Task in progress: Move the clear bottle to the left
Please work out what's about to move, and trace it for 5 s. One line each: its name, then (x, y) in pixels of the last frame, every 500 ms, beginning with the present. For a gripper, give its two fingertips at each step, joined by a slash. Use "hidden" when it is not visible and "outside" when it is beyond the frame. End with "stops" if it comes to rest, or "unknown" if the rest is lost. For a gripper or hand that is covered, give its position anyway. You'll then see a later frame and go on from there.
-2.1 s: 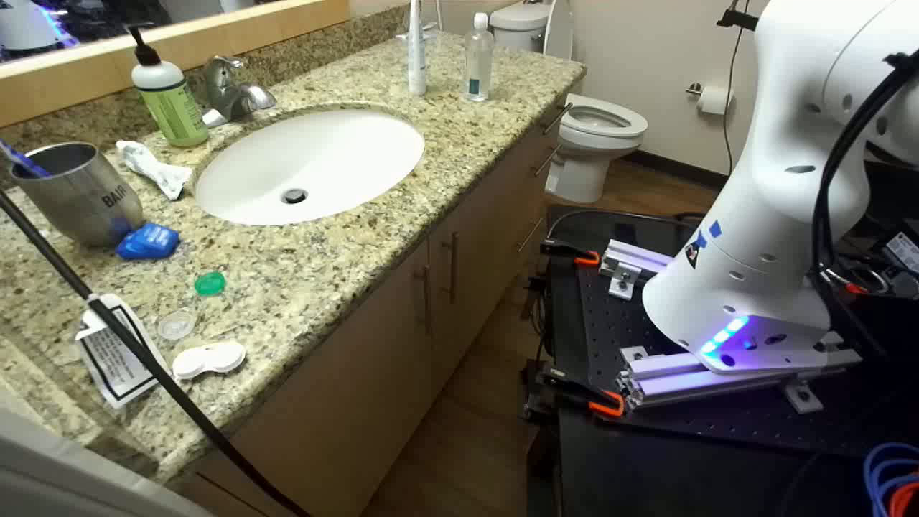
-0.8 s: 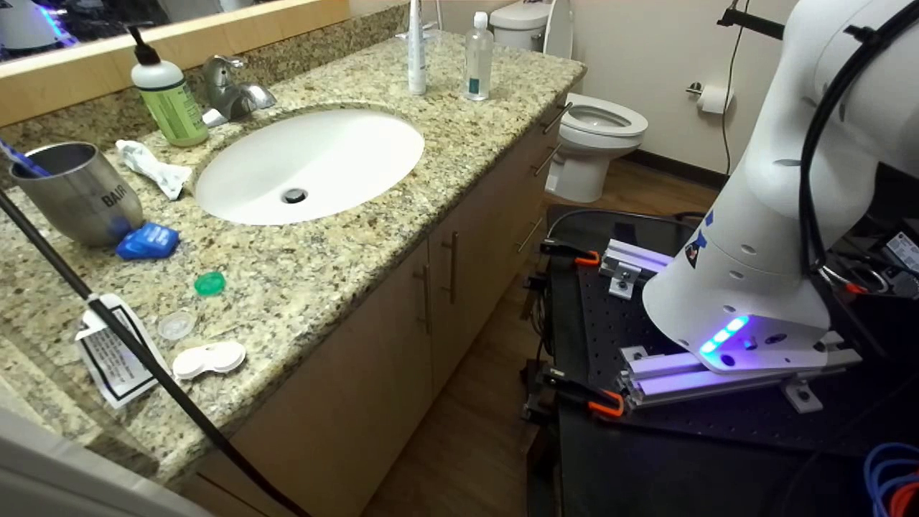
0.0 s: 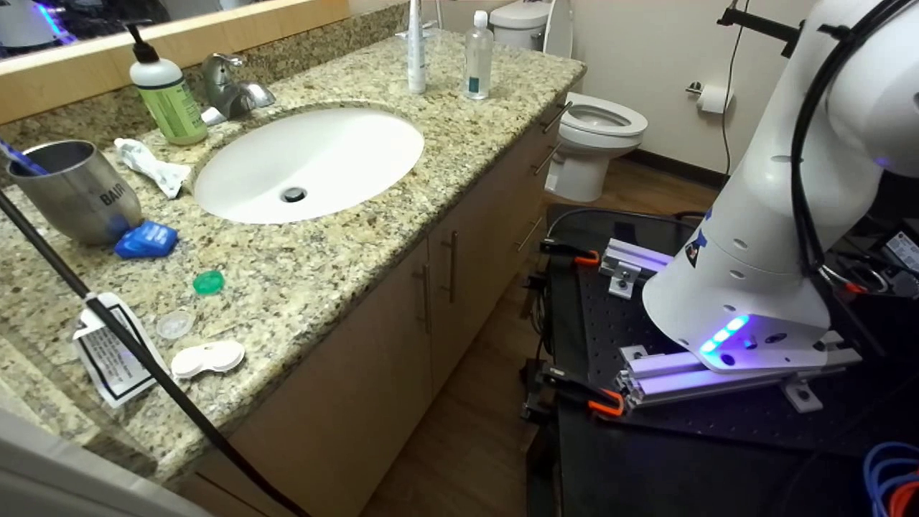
clear contact solution bottle: (478, 60) (478, 60) (478, 60) (478, 60) (478, 60) (478, 60) (474, 60) (463, 44) (463, 11) (433, 6) (373, 19)
black robot gripper: outside (488, 4)/(536, 4) (467, 3)/(517, 7) (468, 16)/(515, 23) (470, 22)/(505, 27) (471, 27)/(495, 31) (468, 30)/(484, 32) (455, 24)/(474, 27) outside outside outside

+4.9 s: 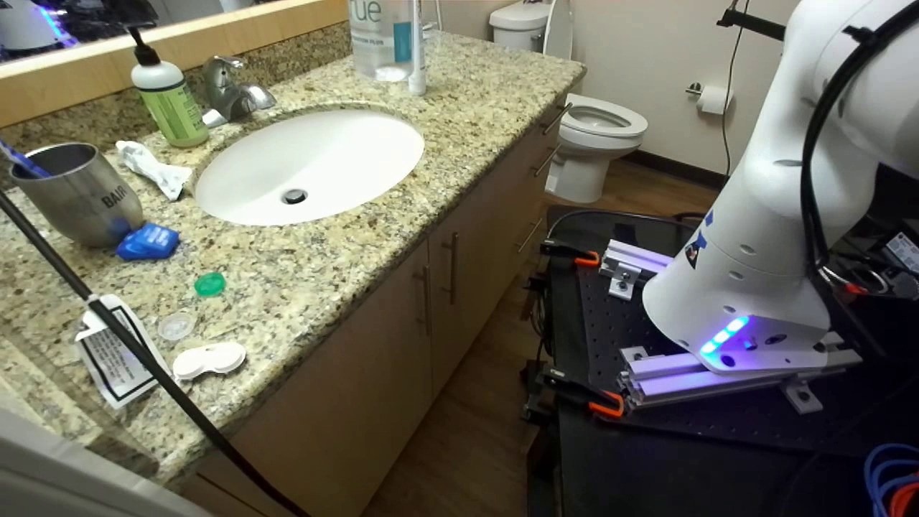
clear contact solution bottle: (379, 14) (354, 33) (273, 79) (232, 137) (211, 178) (235, 219) (256, 226) (258, 234) (245, 236) (226, 235) (216, 237)
black robot gripper: outside outside outside outside (178, 128)/(224, 112) (201, 179)/(244, 160) (227, 194)/(263, 174) (229, 204)/(264, 186) (212, 202)/(249, 186) (190, 195)/(230, 181) (176, 193)/(220, 179)

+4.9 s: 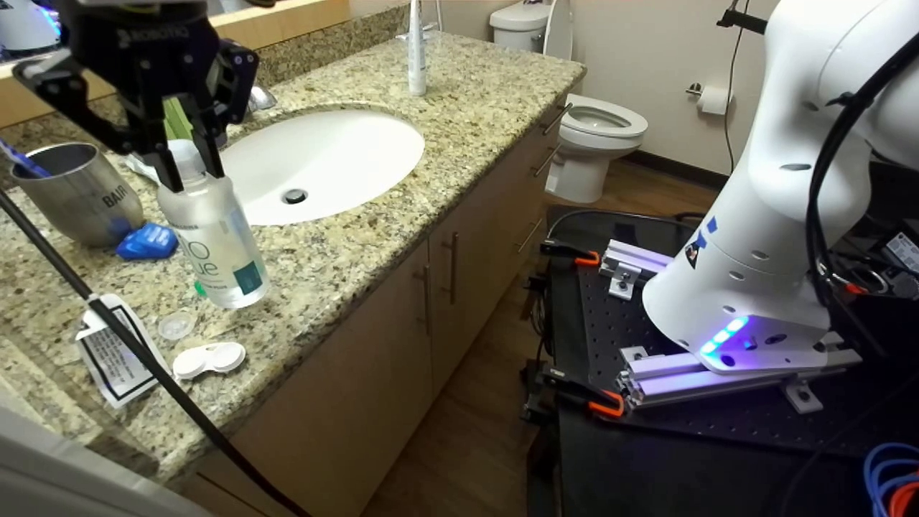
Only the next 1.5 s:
clear contact solution bottle: (213, 234) (224, 243) (236, 252) (244, 258)
black robot gripper: (174, 190)/(217, 177) (181, 201)/(230, 184) (189, 212)/(243, 191) (194, 220)/(251, 195)

